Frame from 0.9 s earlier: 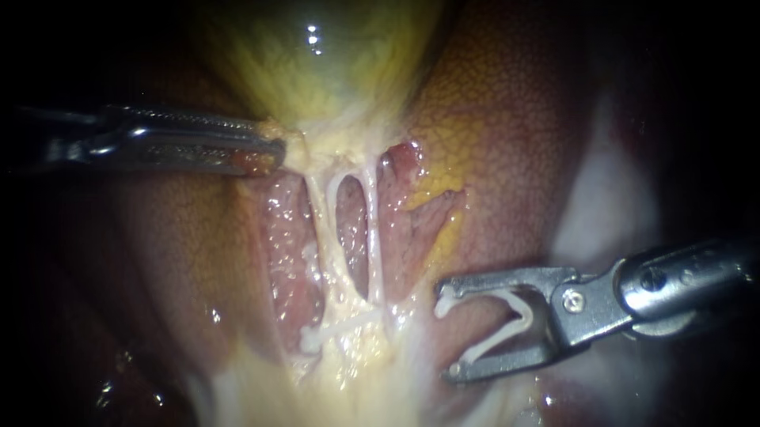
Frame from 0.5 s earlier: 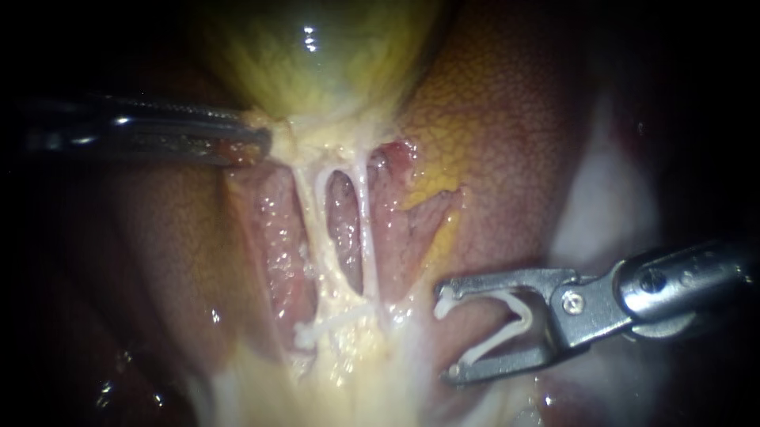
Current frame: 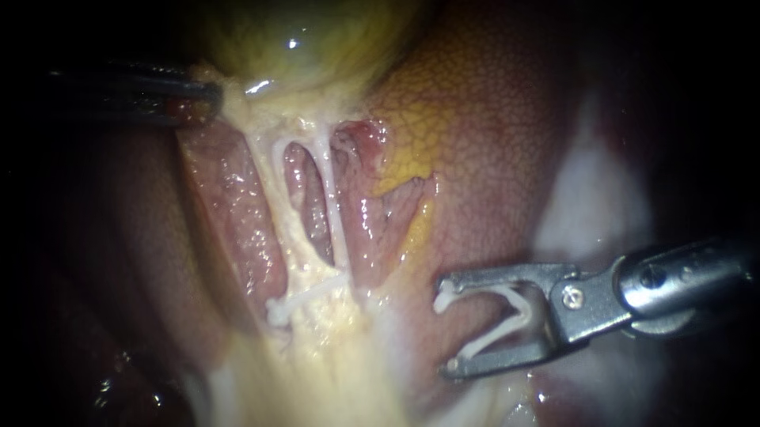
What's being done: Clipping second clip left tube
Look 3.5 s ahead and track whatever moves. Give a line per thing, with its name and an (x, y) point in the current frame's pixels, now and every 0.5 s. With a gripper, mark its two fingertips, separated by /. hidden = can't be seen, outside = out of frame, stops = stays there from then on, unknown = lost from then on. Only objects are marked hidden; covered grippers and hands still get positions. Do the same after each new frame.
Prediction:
white surgical clip: (487, 323) (448, 288) (389, 268) (367, 266) (344, 265) (321, 263) (304, 292) (294, 299)
left gripper: (222, 91)/(217, 111) (226, 96)/(221, 116) (227, 97)/(222, 117) (228, 99)/(224, 119) (230, 101)/(225, 120) stops
right gripper: (438, 283)/(443, 372) (394, 261)/(416, 349) (337, 241)/(357, 327) (316, 240)/(334, 326) (294, 240)/(311, 324) (273, 240)/(287, 323) (246, 272)/(270, 352) (237, 292)/(256, 345)

